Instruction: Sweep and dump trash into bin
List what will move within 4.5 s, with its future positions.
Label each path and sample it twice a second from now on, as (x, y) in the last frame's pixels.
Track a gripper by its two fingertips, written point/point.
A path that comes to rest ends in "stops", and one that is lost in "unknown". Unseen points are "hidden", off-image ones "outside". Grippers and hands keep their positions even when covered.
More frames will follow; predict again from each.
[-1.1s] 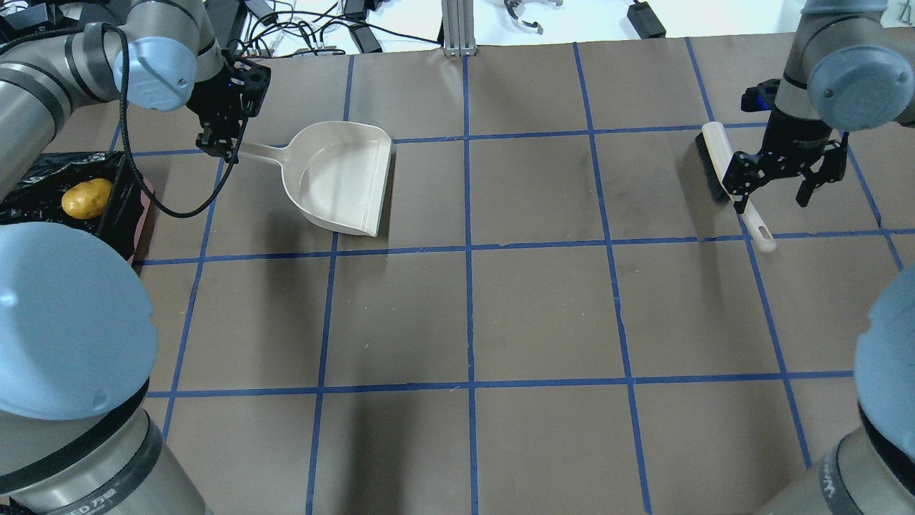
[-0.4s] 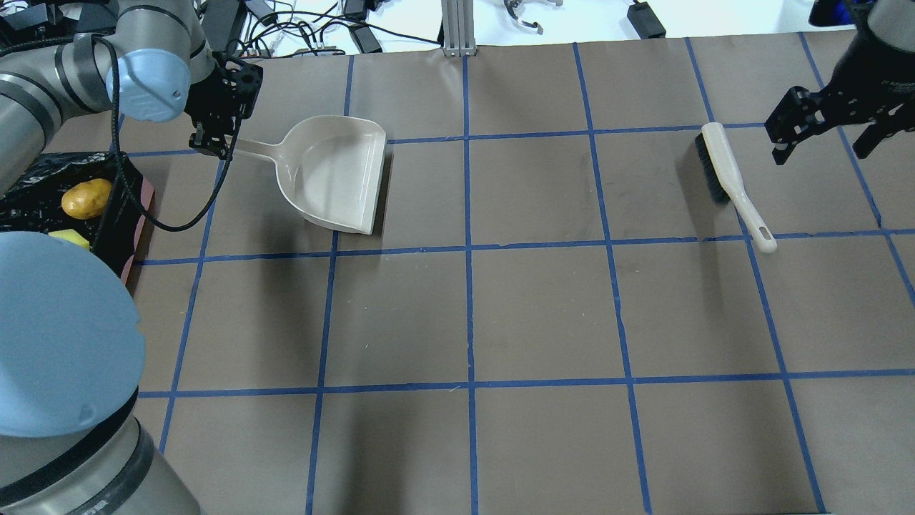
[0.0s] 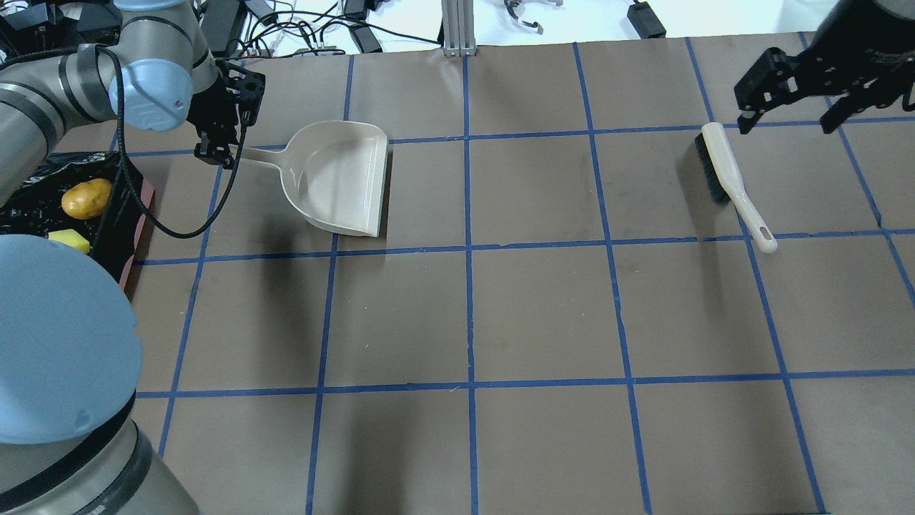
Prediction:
robot's left gripper: (237, 155)/(233, 170) (239, 157)/(235, 171) (240, 157)/(237, 171) (237, 143)/(229, 177) (222, 105)/(214, 150) (203, 74)/(215, 123) (185, 79)/(229, 116) (192, 125)/(257, 135) (201, 153)/(272, 157) (205, 154)/(274, 158)
robot's right gripper: (737, 129)/(814, 129) (643, 136)/(722, 138) (639, 143)/(718, 144) (645, 134)/(724, 136) (643, 131)/(722, 133) (645, 132)/(724, 134) (647, 131)/(727, 132) stops

